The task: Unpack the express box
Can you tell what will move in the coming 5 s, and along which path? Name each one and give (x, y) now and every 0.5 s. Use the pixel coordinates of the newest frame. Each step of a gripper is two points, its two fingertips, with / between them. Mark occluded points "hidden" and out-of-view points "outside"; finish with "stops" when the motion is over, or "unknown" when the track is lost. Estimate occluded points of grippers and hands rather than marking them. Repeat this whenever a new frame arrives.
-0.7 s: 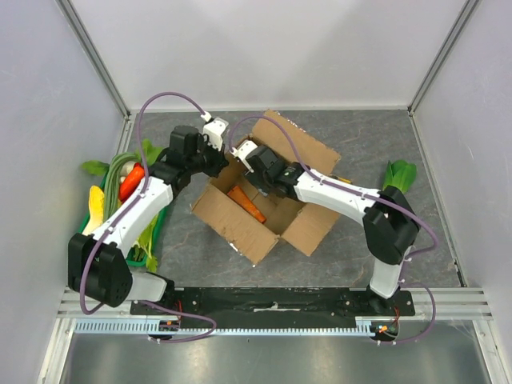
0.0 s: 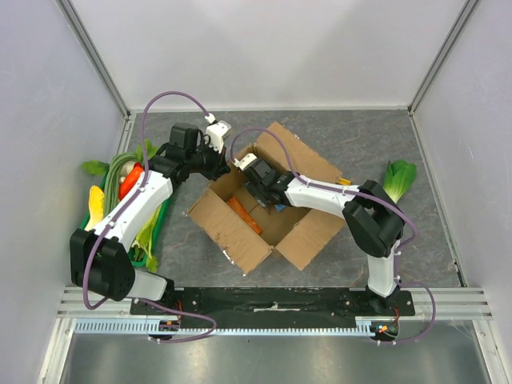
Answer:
open cardboard box: (265, 199) (264, 198) (263, 192) (264, 190) (262, 187) (262, 186) (262, 186) (263, 186) (266, 185) (266, 192) (272, 194)
blue tube: (268, 195) (266, 192) (263, 173) (308, 121) (348, 180) (352, 198) (351, 202) (350, 206) stops
orange tube: (243, 214) (243, 214) (242, 210) (241, 209) hidden hidden hidden hidden hidden (254, 203) (254, 202)
robot's left gripper: (229, 169)/(229, 169) (228, 171)/(228, 171) (226, 164)/(226, 164) (225, 164)/(225, 164) (220, 162)/(220, 162) (216, 157)/(224, 160) (209, 144)/(224, 146) (214, 183)/(227, 177) (215, 193)/(227, 187) (225, 185)/(225, 185) (231, 182)/(231, 182)
robot's right gripper: (265, 196)/(276, 186) (266, 197)/(270, 193) (264, 175)/(268, 172) (302, 121)/(308, 120) (342, 177)/(348, 177) (345, 199)/(354, 201) (343, 166)/(365, 173) (283, 129)/(305, 124) (253, 178)/(270, 166) (248, 193)/(263, 179) (250, 196)/(266, 185)

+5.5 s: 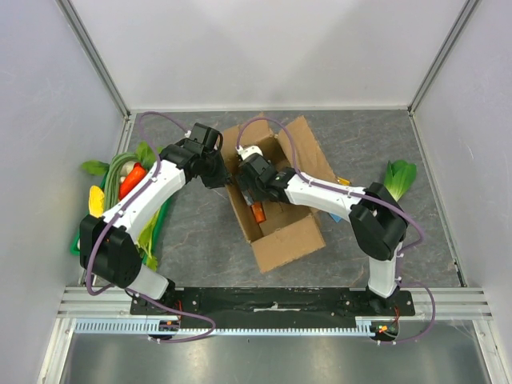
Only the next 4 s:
open cardboard box: (276, 192) (276, 192) (276, 189) (270, 185) (254, 178) (244, 172) stops
orange tube: (253, 202) (250, 202) (250, 198) (253, 183) (268, 144) (329, 129) (337, 193) (335, 198) (335, 198)
robot's left gripper: (231, 183)/(231, 183) (228, 182)/(228, 182) (225, 182)/(225, 182) (221, 183)/(221, 183) (206, 177)/(206, 177) (193, 176)/(193, 176) (188, 179)/(201, 170) (184, 173)/(202, 161) (182, 161)/(202, 150)
robot's right gripper: (250, 196)/(268, 188) (247, 201)/(265, 194) (248, 197)/(259, 192) (251, 185)/(256, 182) (261, 138)/(268, 137) (328, 127)/(336, 131) (335, 191)/(342, 195) (327, 190)/(342, 198) (337, 171)/(359, 185)

